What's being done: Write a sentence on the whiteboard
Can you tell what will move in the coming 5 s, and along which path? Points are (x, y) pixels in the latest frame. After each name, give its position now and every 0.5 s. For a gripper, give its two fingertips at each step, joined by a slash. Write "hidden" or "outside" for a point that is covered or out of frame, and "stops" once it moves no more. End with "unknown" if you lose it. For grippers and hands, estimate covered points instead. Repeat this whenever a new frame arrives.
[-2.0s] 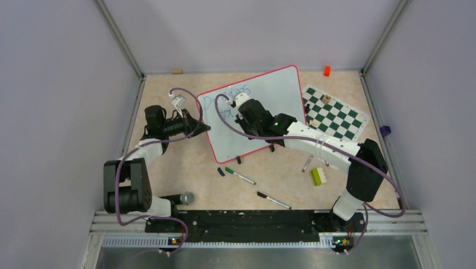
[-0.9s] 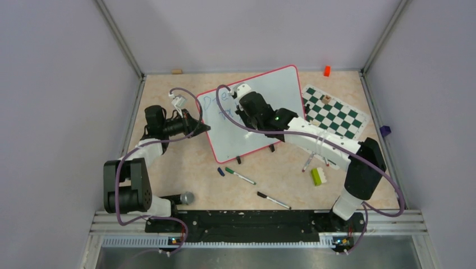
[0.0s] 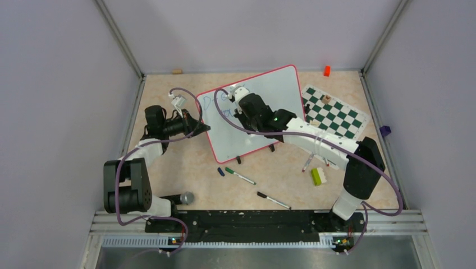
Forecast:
blue marker: (237, 117) (239, 121) (240, 119) (237, 116) (237, 117) (239, 116) (243, 111) (244, 111) (244, 114) stops
robot's right gripper: (245, 123)/(247, 122) (249, 130)/(250, 129) (248, 127)/(249, 126) (244, 124)/(245, 123) (246, 124)/(247, 123) (249, 123)/(251, 122) (252, 117)/(254, 116) (252, 117)/(253, 116) (252, 120)/(253, 119) (254, 126)/(255, 125) (256, 122)/(257, 121)

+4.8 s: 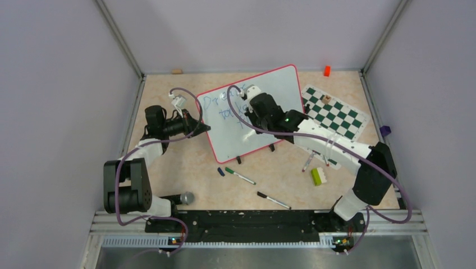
robot's right gripper: (255, 123)/(256, 122) (254, 116)/(256, 115) (255, 116)/(256, 115) (255, 115)/(257, 114) (255, 115)/(257, 114) (259, 114)/(261, 113) (257, 118)/(259, 117) (257, 120)/(259, 119) stops

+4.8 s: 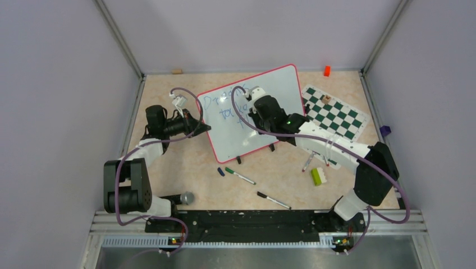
blue marker: (251, 115) (254, 115) (254, 113) (254, 110) (254, 108) (253, 110) (253, 110) (253, 109) (254, 111) (256, 113) (257, 108)

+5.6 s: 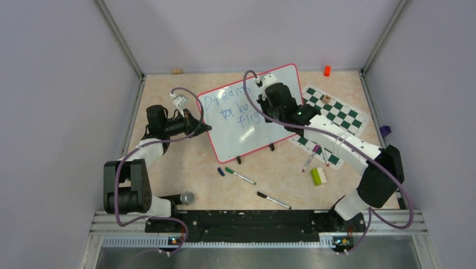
blue marker: (260, 102) (260, 104) (260, 105) (260, 108) (260, 103) (261, 101) (263, 101) (266, 101) (268, 100) stops
robot's right gripper: (264, 111)/(266, 110) (262, 108)/(264, 107) (265, 114)/(266, 113) (266, 118)/(268, 117) (265, 111)/(267, 111) (266, 111)/(268, 111) (268, 112)/(270, 112) (270, 116)/(272, 116) (274, 112)/(276, 111) stops

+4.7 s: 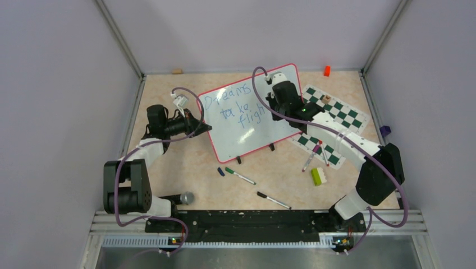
blue marker: (269, 100) (269, 97) (268, 93) (268, 94) (270, 98) (272, 102) (280, 110) (282, 122) (283, 129) (286, 132) (288, 134)
robot's right gripper: (274, 110)/(275, 110) (275, 109)/(276, 109) (272, 102)/(274, 101) (271, 104)/(273, 103) (274, 114)/(276, 114) (278, 113)/(279, 112) (280, 110)/(281, 109) (279, 122)/(281, 122) (282, 129)/(284, 128) (286, 132)/(288, 131) (288, 132)/(290, 132)

